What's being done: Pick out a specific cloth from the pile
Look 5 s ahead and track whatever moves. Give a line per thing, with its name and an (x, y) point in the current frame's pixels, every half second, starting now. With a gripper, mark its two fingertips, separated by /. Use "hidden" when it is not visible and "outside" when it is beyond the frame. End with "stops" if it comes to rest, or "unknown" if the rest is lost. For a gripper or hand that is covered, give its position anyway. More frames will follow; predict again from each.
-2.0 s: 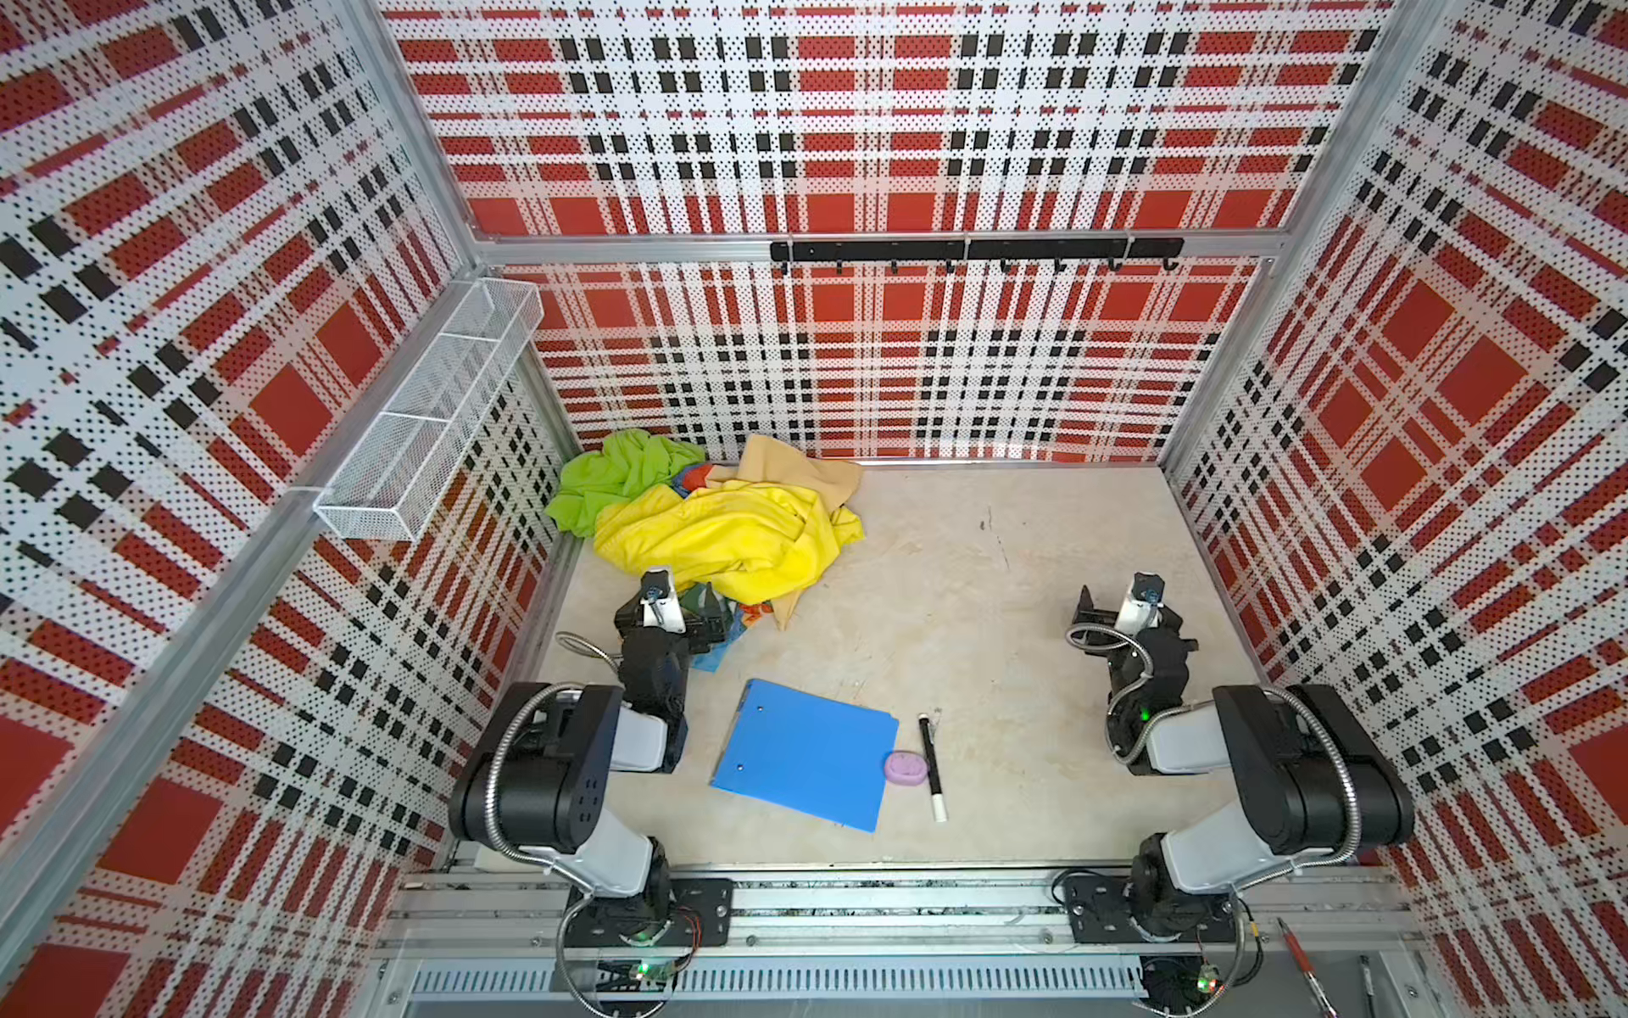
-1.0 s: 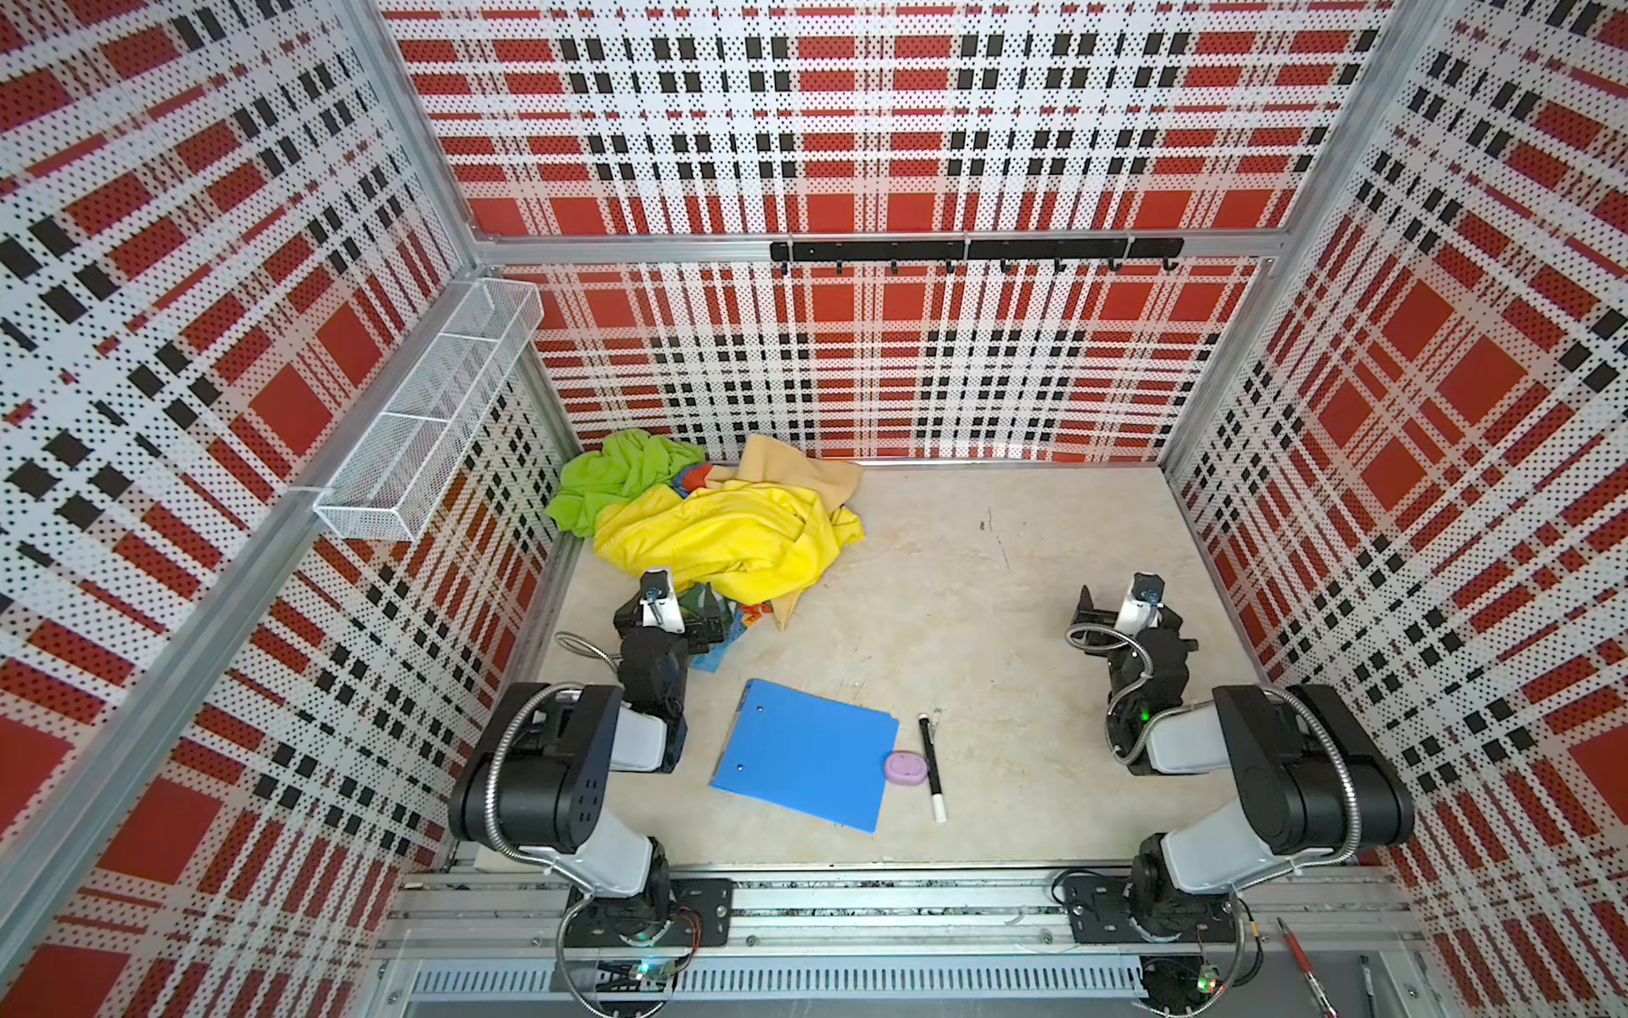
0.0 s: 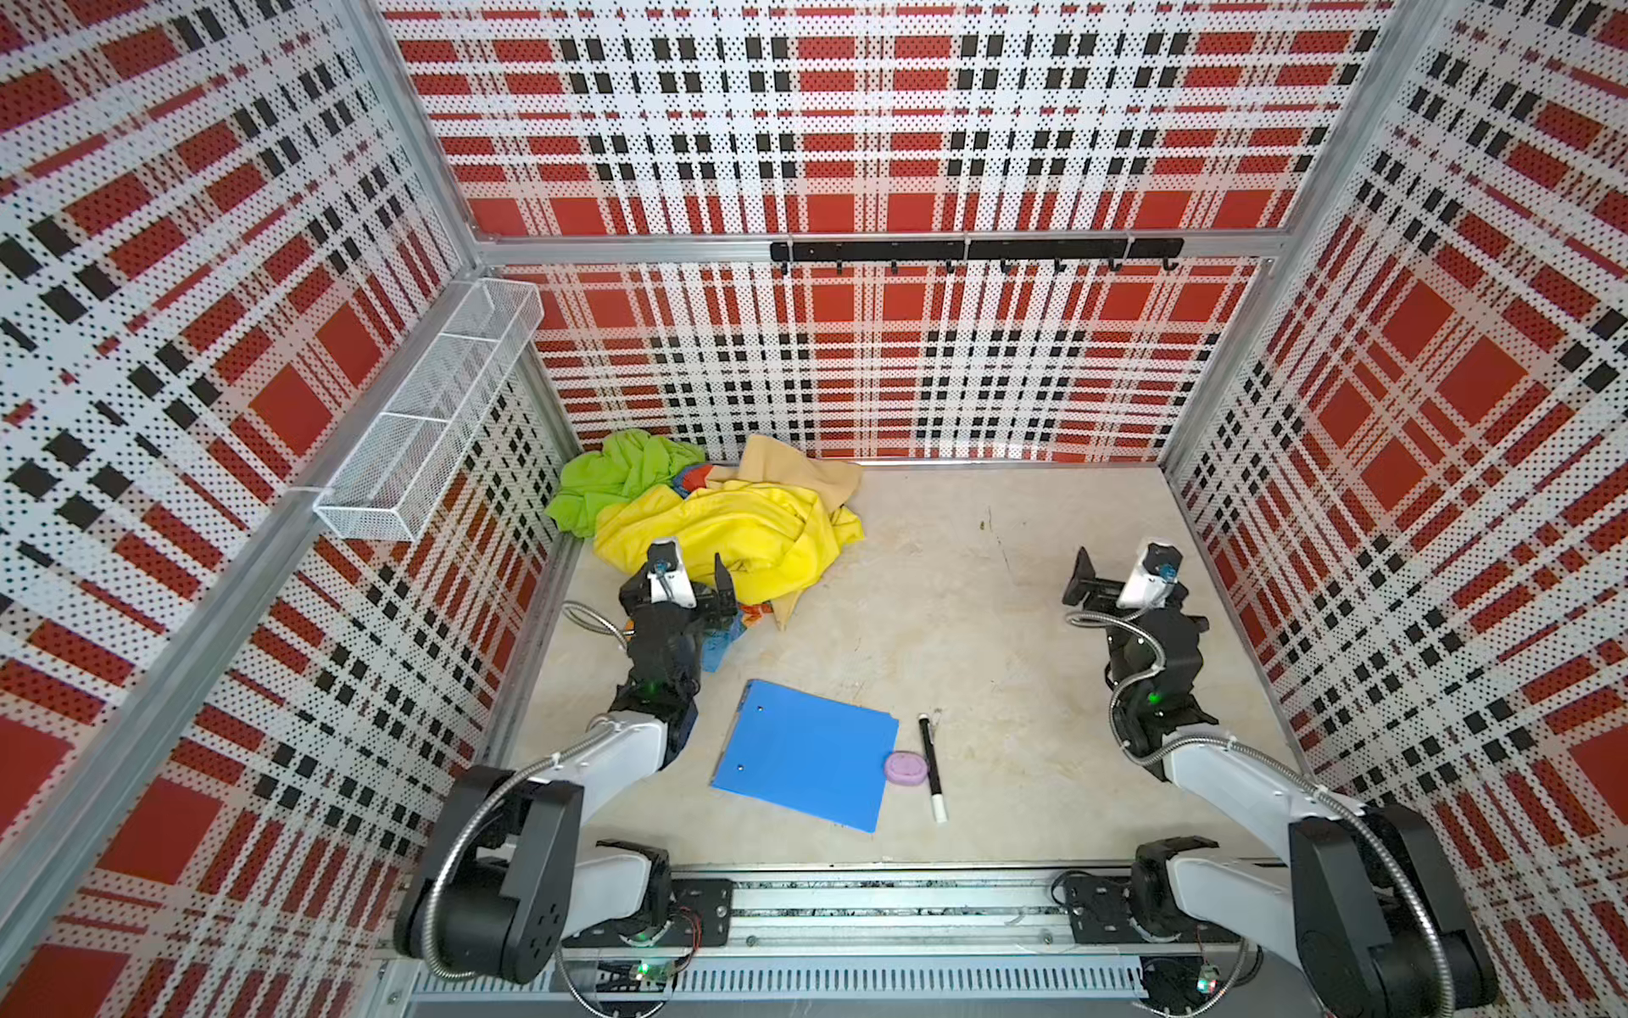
yellow cloth: (728, 537) (728, 537) (728, 537) (728, 537) (722, 520) (702, 473) (674, 506) (674, 509) (674, 509) (670, 511) (669, 523)
tan cloth: (791, 501) (791, 501) (791, 501) (791, 501) (785, 505) (761, 527) (766, 532) (761, 529) (761, 529) (756, 525) (742, 496)
rainbow cloth: (720, 580) (720, 580) (720, 580) (720, 580) (722, 581) (728, 583) (728, 583) (728, 583) (728, 583) (732, 576) (752, 544)
robot's left gripper: (649, 566)/(714, 559) (709, 546)/(774, 549) (742, 558)/(796, 574) (743, 563)/(791, 576) (770, 560)/(776, 561) (686, 485)/(700, 481) (710, 500)/(771, 502) (782, 526)/(832, 551) (759, 538)/(808, 556) (774, 540)/(781, 541) (784, 488)/(788, 488)
robot's right gripper: (1082, 551)/(1149, 562) (956, 561)/(1020, 549) (948, 598)/(1013, 585) (917, 620)/(976, 592) stops

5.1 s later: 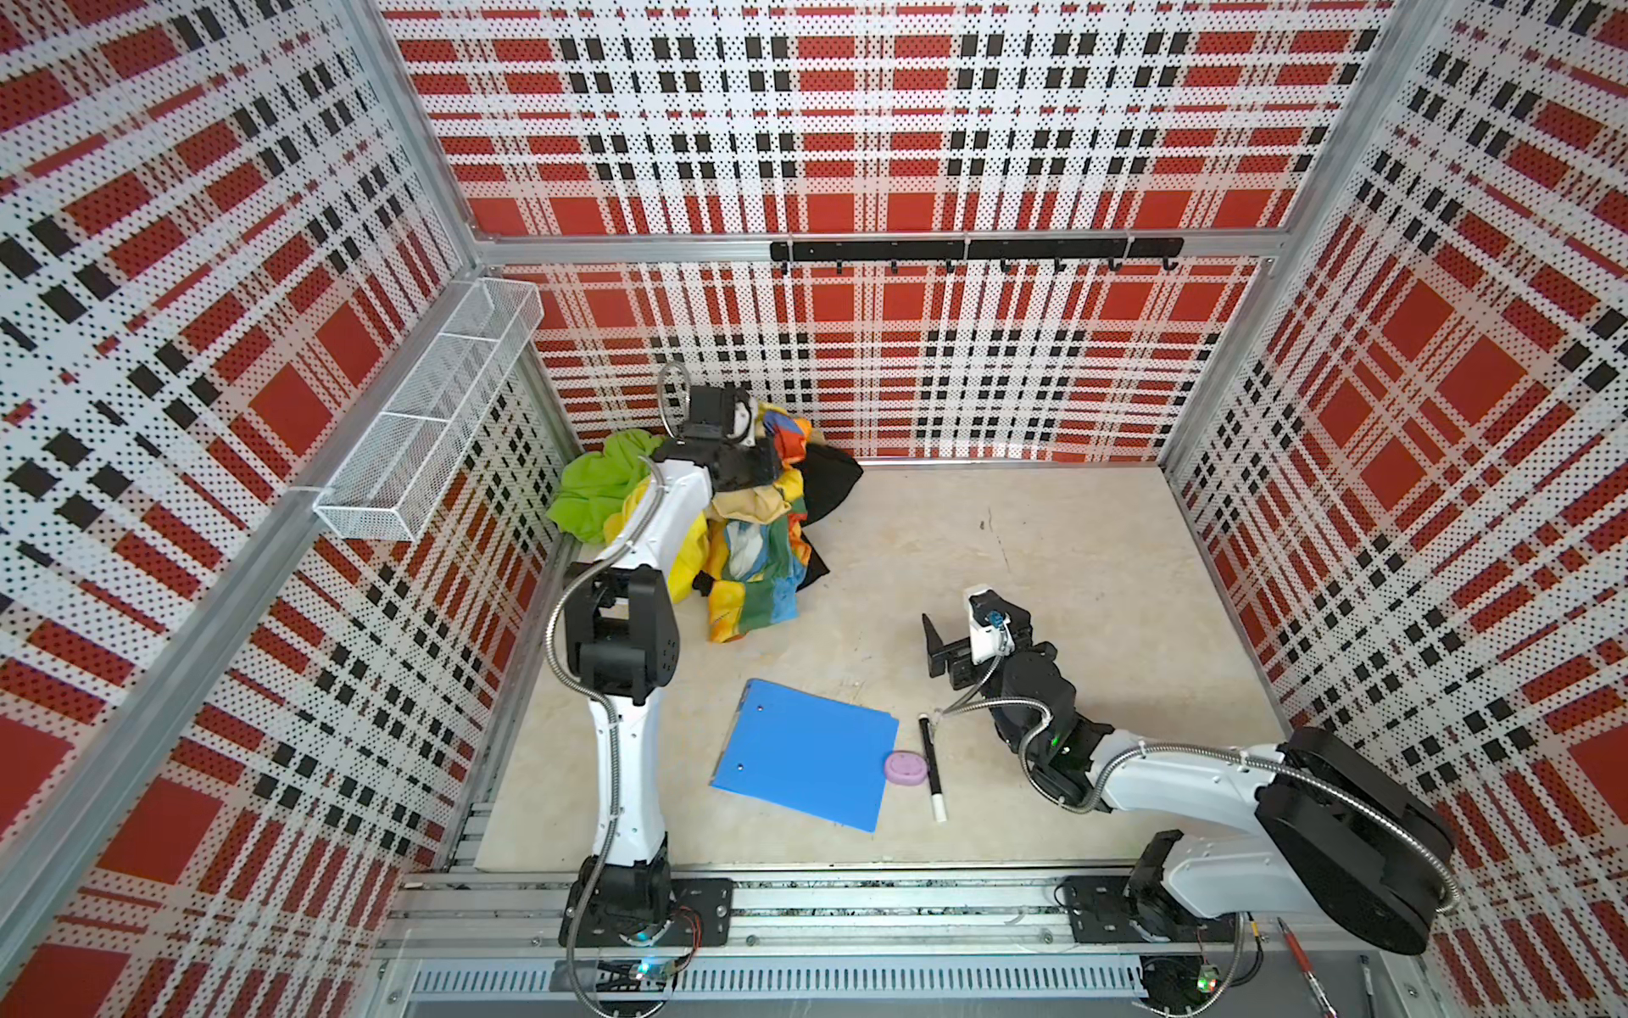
black cloth: (801, 499) (764, 504) (761, 519) stops
yellow cloth: (669, 524) (633, 523) (611, 507) (597, 503) stops
tan cloth: (740, 491) (663, 474) (650, 476) (644, 476) (644, 470) stops
rainbow cloth: (756, 540) (705, 541) (691, 571) (688, 573) (683, 577) stops
robot's left gripper: (775, 468)/(780, 467) (645, 494)/(665, 482) (583, 481)/(635, 449) (697, 446)/(762, 449) (687, 507)/(731, 516) (617, 555)/(666, 537) (651, 481)/(702, 459) (720, 443)/(780, 446) (658, 495)/(705, 490) (649, 525)/(678, 521) (664, 531)/(669, 530)

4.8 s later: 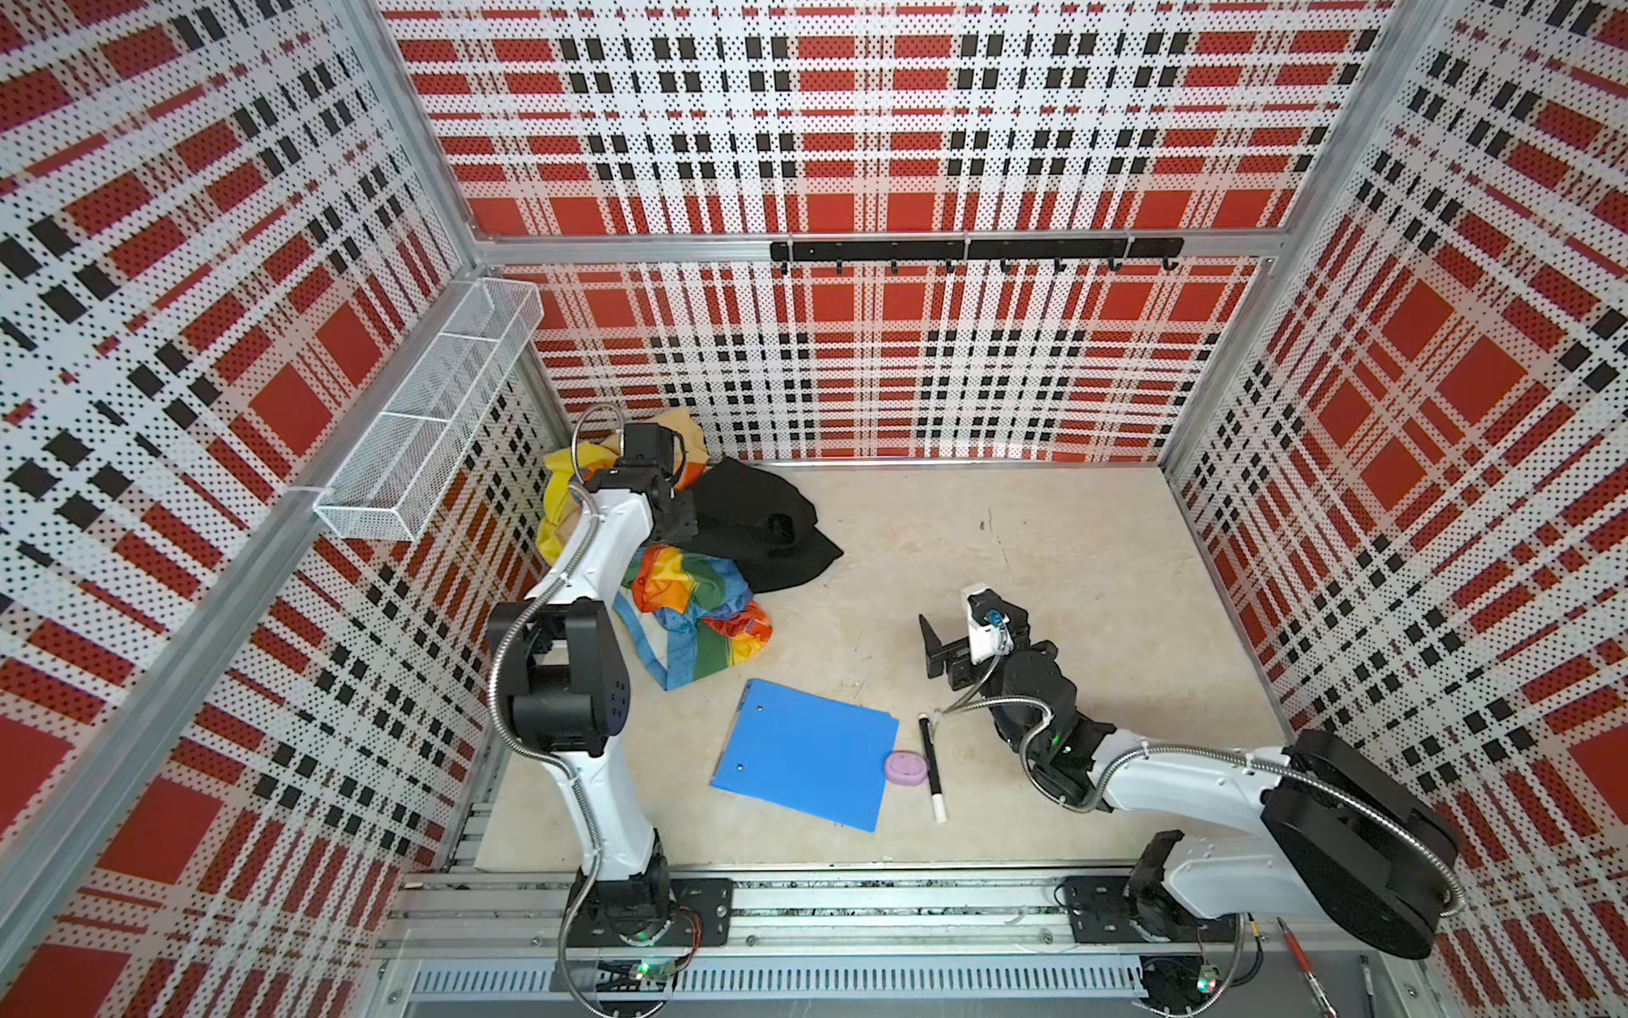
black cloth: (750, 522) (750, 522) (738, 508) (717, 474) (715, 428) (720, 394) (725, 356) (773, 392) (898, 417) (975, 496) (965, 523)
rainbow cloth: (682, 588) (682, 585) (677, 580) (672, 571) (674, 573) (674, 573) (674, 573) (674, 573) (672, 565) (669, 552) (669, 550)
robot's left gripper: (656, 532)/(677, 529) (667, 513)/(668, 513) (635, 426)/(636, 426) (631, 347)/(631, 347) (634, 270)/(634, 269) (656, 227)/(657, 227) (663, 151)/(663, 151) (740, 178)/(740, 177) (885, 240)/(885, 240) (982, 316)/(982, 316) (1012, 361)/(1012, 361)
robot's right gripper: (922, 617)/(984, 593) (922, 617)/(984, 593) (922, 616)/(985, 593) (923, 616)/(985, 593) (924, 616)/(986, 593) (925, 615)/(987, 592) (925, 615)/(987, 591) (932, 612)/(996, 590) (942, 605)/(1008, 588) stops

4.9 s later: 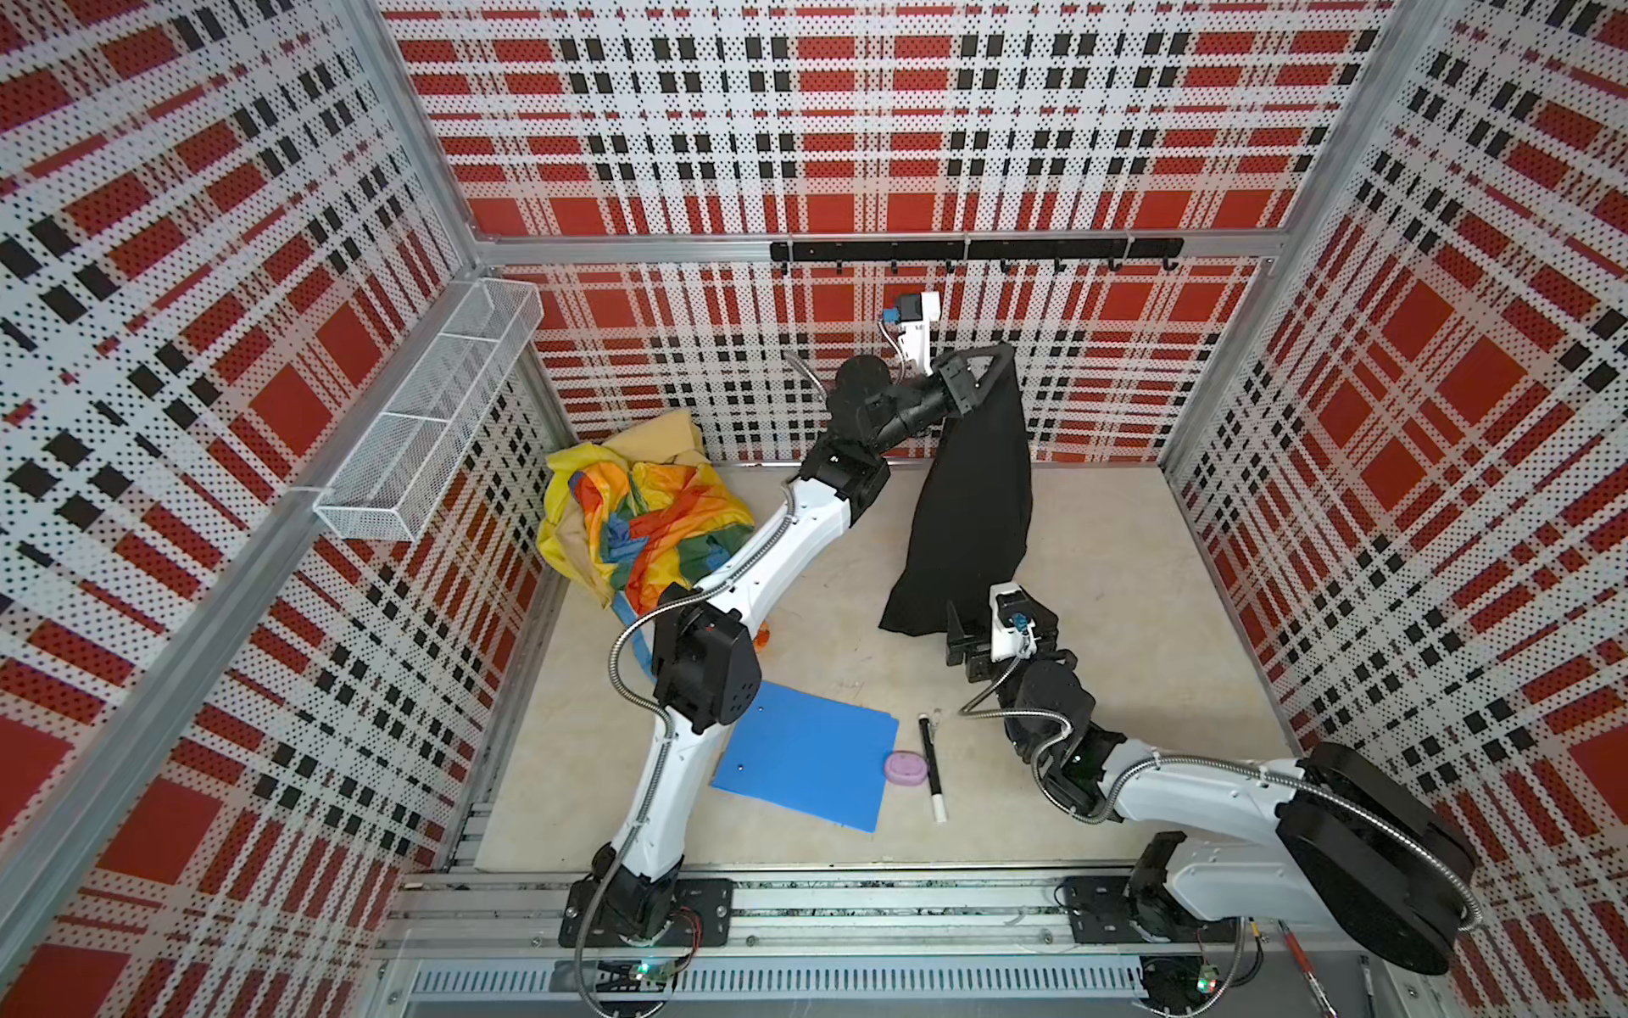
black cloth: (969, 514) (946, 560) (948, 561) (950, 562) (953, 559) (952, 557) (948, 559) (946, 563) (972, 560) (996, 554) (1004, 550)
robot's left gripper: (1011, 346)/(1011, 346) (986, 464)/(986, 464) (949, 519)/(950, 519) (928, 569)/(928, 569) (918, 580)/(920, 580) (901, 566)/(935, 564) (858, 605)/(907, 612) (789, 624)/(836, 635) (776, 633)/(823, 641) (765, 632)/(812, 637) (746, 624)/(797, 624)
robot's right gripper: (950, 603)/(1018, 589) (952, 602)/(1019, 589) (960, 599)/(1027, 589) (962, 600)/(1029, 590) (960, 601)/(1028, 591) (970, 597)/(1037, 587) (956, 546)/(1023, 539) (935, 540)/(991, 537) (950, 576)/(1004, 572) (992, 558)/(1047, 559) (1005, 517)/(1068, 517)

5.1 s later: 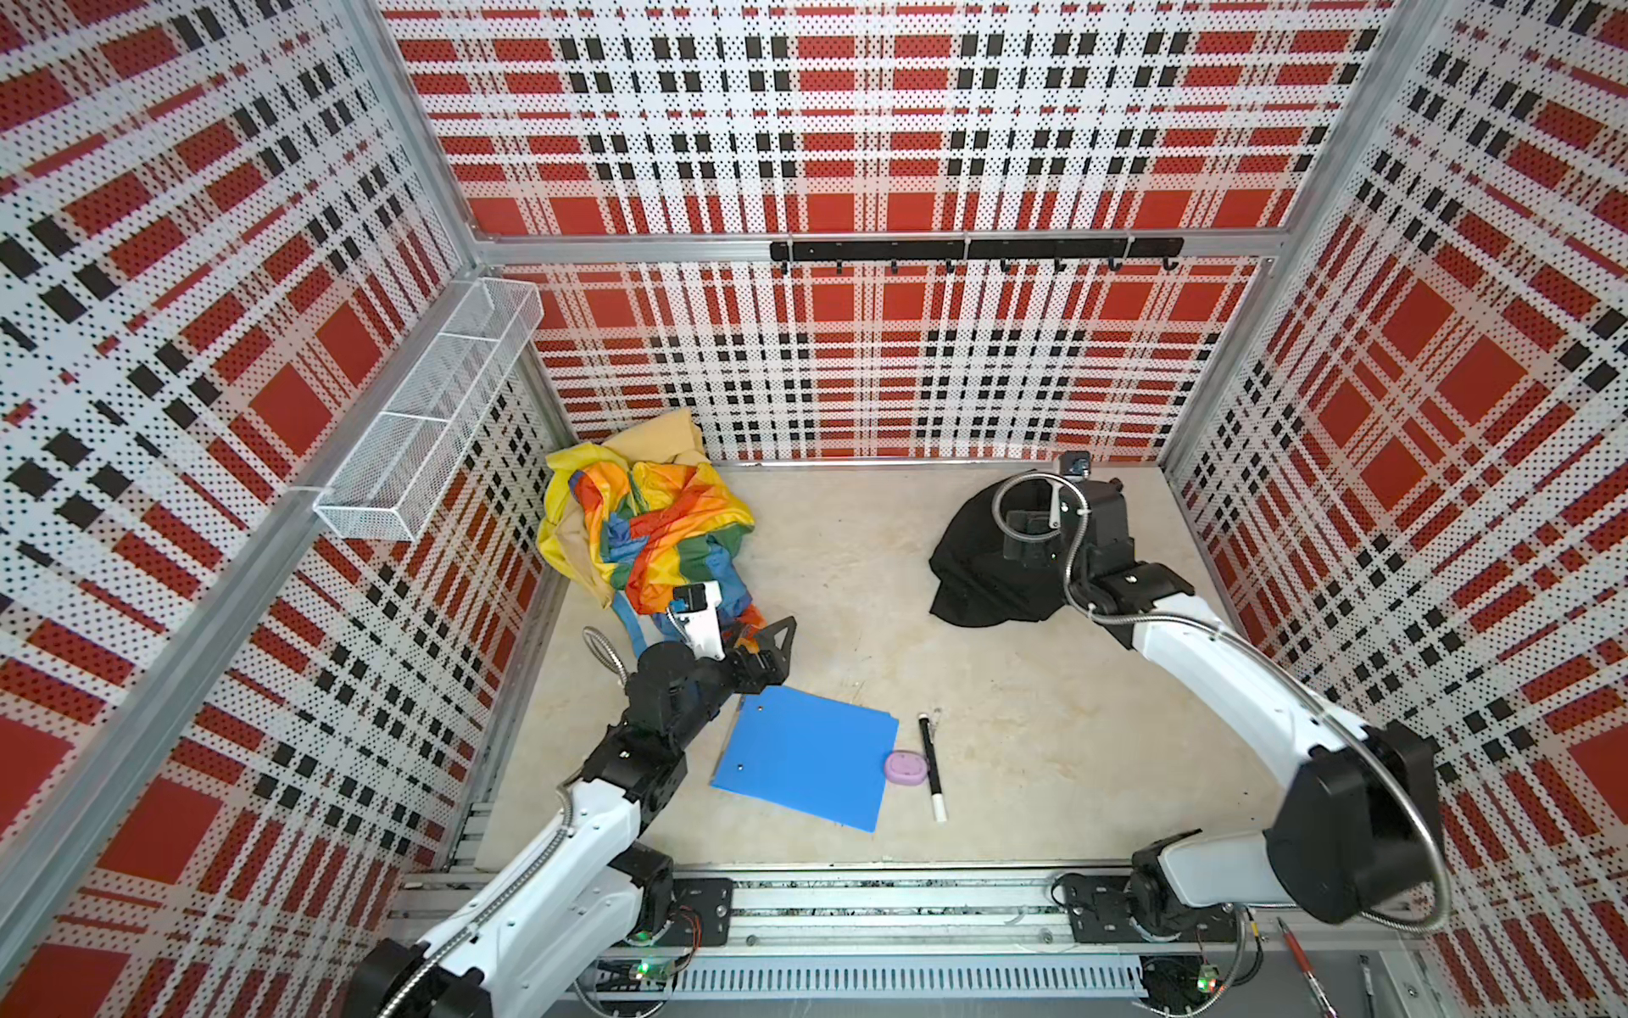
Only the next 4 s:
robot's left gripper: (741, 622)/(792, 621) (683, 610)/(738, 595) (630, 617)/(691, 598) (644, 610)/(707, 605) (651, 596)/(712, 594) stops
robot's right gripper: (1012, 517)/(1078, 518) (1066, 554)/(1138, 562) (1089, 601)/(1160, 617) (1101, 612)/(1171, 629) (1109, 612)/(1176, 629) (1101, 592)/(1167, 605) (1087, 593)/(1151, 603) (1074, 592)/(1138, 595) (1079, 589)/(1142, 594)

